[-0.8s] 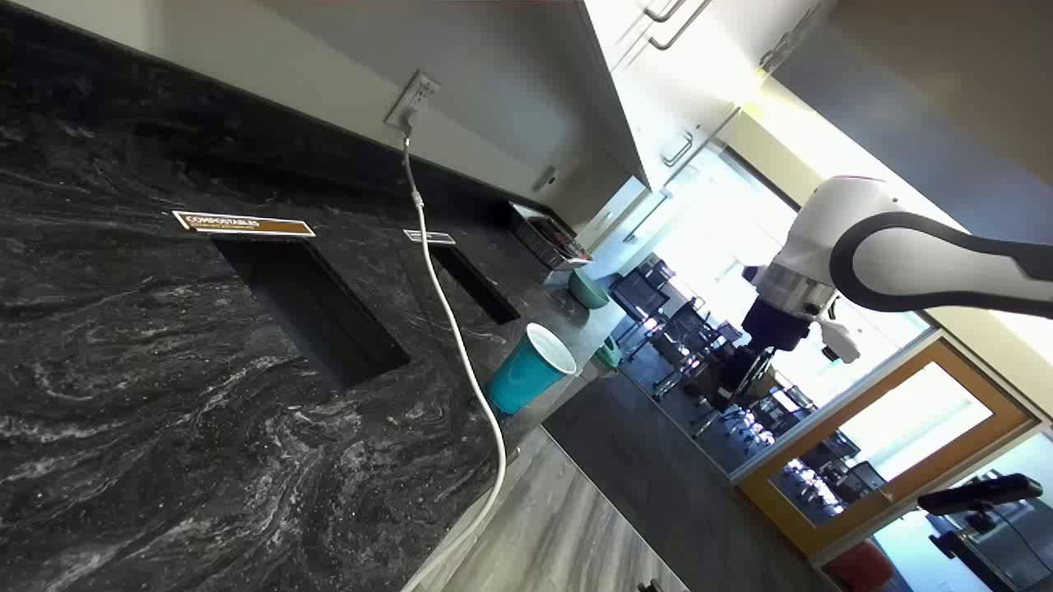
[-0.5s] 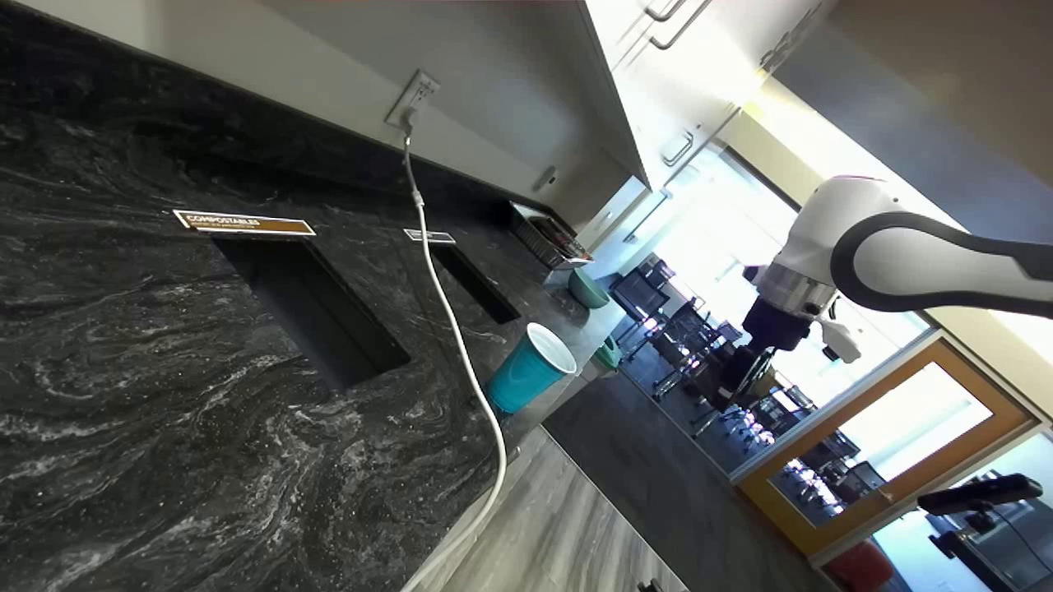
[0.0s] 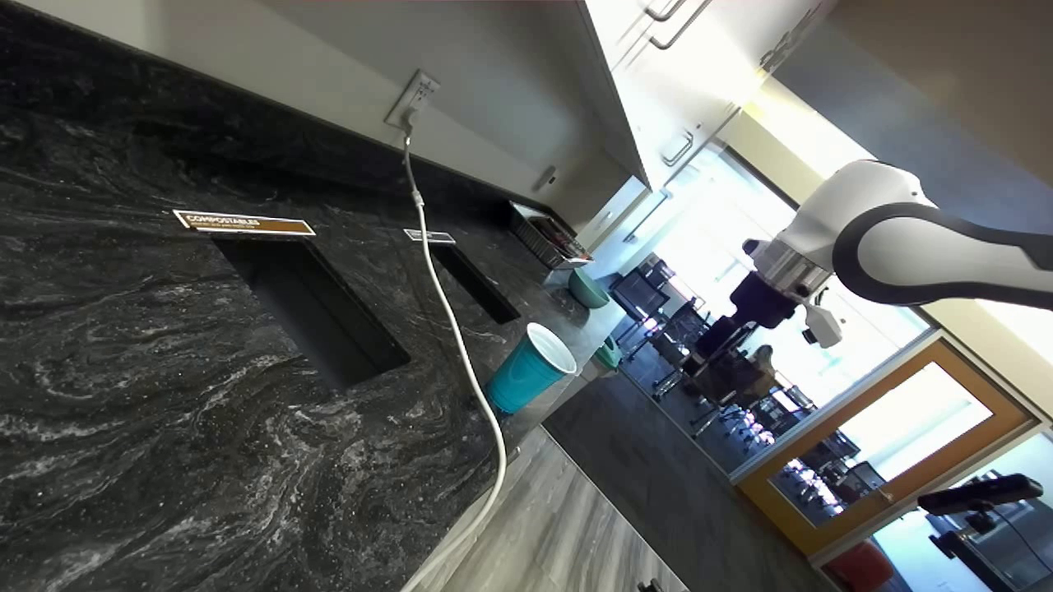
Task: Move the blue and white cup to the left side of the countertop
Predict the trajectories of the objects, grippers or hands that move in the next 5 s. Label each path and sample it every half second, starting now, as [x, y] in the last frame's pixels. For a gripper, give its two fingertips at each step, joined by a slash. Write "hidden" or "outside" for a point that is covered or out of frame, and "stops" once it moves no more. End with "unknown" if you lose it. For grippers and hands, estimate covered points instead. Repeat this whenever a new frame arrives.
blue and white cup: [530, 368] [530, 368] [530, 368] [530, 368] [527, 363] [525, 350] [522, 351] [510, 368] [498, 385] [472, 401] [449, 410]
gripper: [707, 364]/[688, 373] [646, 317]/[622, 313] [593, 331]/[568, 324] [571, 341]/[542, 335] [561, 353]/[541, 350] [552, 349]/[549, 349] [547, 312]/[545, 312] [525, 309]/[524, 310] [506, 341]/[507, 344] [467, 360]/[469, 364] [428, 365]/[431, 368]

